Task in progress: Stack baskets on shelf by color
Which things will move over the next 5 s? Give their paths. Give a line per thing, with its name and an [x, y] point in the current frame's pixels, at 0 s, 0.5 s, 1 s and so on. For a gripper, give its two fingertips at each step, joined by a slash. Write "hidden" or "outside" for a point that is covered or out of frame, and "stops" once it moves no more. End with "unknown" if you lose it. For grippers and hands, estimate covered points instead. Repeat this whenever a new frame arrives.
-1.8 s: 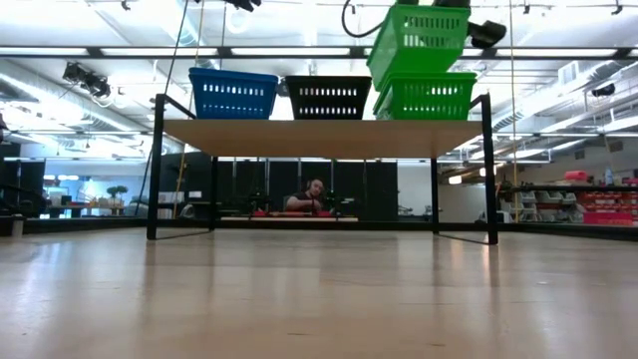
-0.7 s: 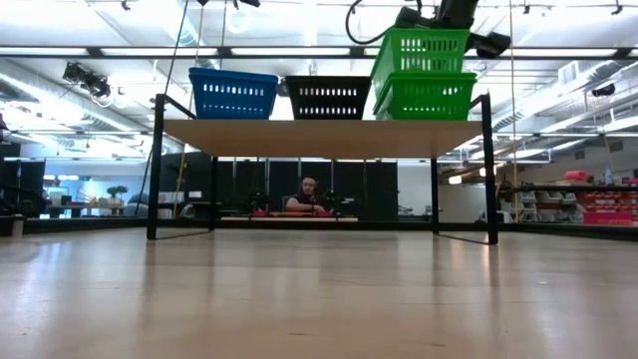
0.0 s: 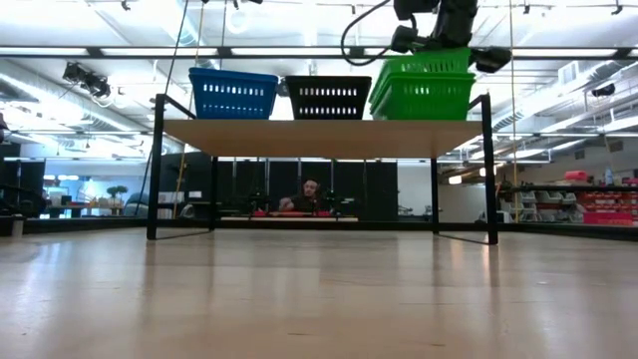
black plastic basket: hidden hidden hidden hidden hidden hidden hidden hidden hidden [276, 9] [311, 31]
robot's left gripper: [263, 3]/outside [255, 6]/outside outside outside outside outside outside outside outside outside [322, 10]/[322, 10]
robot's right gripper: [437, 97]/[441, 98] [430, 82]/[447, 87] [436, 6]/[447, 24] outside outside outside outside outside outside outside outside

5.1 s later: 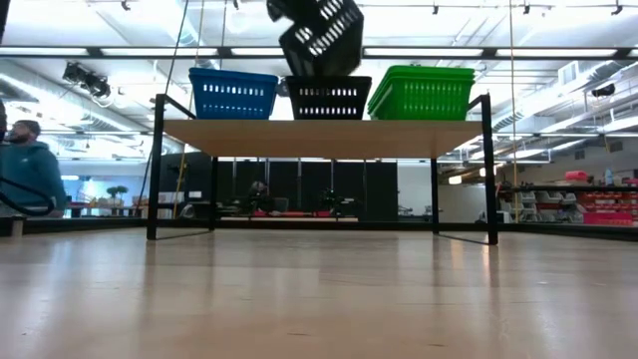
black plastic basket: [322, 38] [317, 52] [326, 94] stops
robot's left gripper: [324, 29]/[324, 29] [318, 54]/[318, 52] [318, 50]/[319, 46] outside outside outside outside outside outside outside outside

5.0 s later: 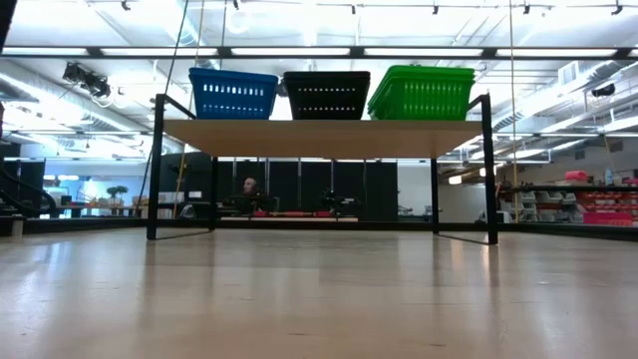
blue plastic basket: hidden hidden [316, 1] [283, 7] [256, 21] [243, 40] [230, 58] [225, 69] [227, 73] [229, 84] [229, 90]
robot's left gripper: outside outside outside outside outside [260, 14]/[261, 14] [259, 40]/[260, 40] [262, 66]/[264, 66] [257, 67]/[263, 67] [254, 67]/[269, 65] [295, 15]/[307, 10]
robot's right gripper: outside outside outside outside outside/[456, 12] [475, 37]/[476, 47] [487, 55]/[484, 57] [483, 57]/[479, 59] [481, 57]/[477, 59] [488, 57]/[483, 60] [502, 28]/[497, 37]

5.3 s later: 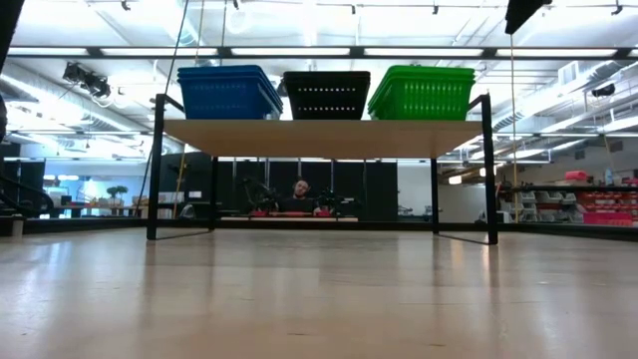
robot's left gripper: outside outside outside outside outside outside outside outside outside [153, 22]/[153, 22] [160, 83]/[159, 81]
robot's right gripper: [512, 22]/[512, 33] outside outside [528, 19]/[528, 19] [513, 32]/[513, 32] stops

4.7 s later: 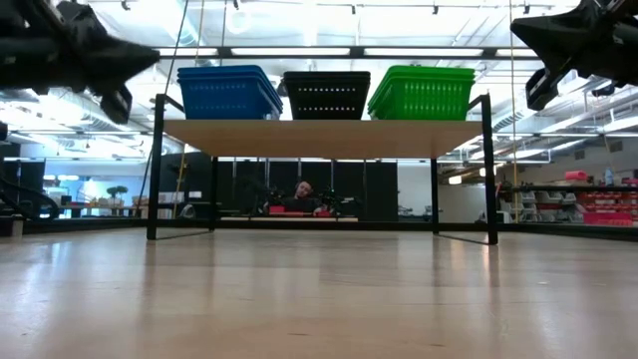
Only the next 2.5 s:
robot's left gripper: [160, 54]/[159, 51] [160, 84]/[159, 82] stops

